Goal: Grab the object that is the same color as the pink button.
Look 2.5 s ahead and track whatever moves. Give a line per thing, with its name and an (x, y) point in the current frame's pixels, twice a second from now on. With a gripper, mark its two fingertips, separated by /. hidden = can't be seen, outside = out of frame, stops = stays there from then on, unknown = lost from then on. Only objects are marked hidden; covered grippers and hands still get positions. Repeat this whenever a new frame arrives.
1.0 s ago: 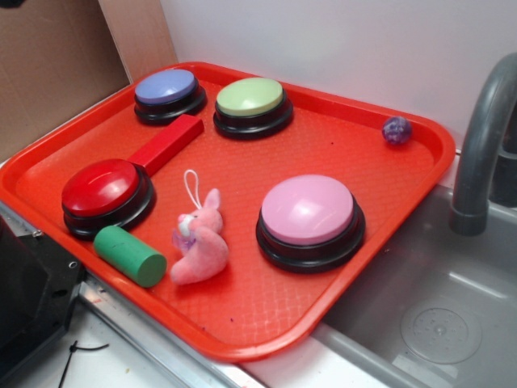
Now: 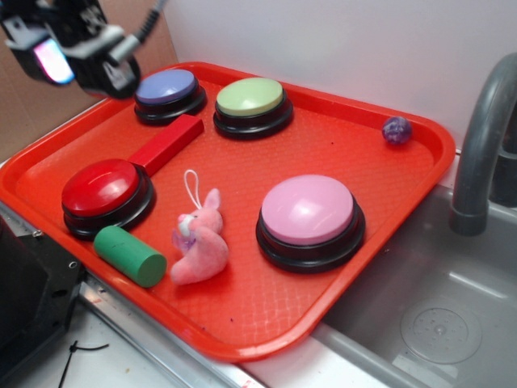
pink plush bunny: (200, 242) (201, 242) (203, 242) (200, 235) (175, 204) (145, 87)
robot's right gripper: (75, 83)/(125, 90) (146, 176)/(205, 185) (187, 237)/(250, 257) (194, 254)/(240, 269) (173, 207)/(205, 216) (127, 71)/(152, 74)

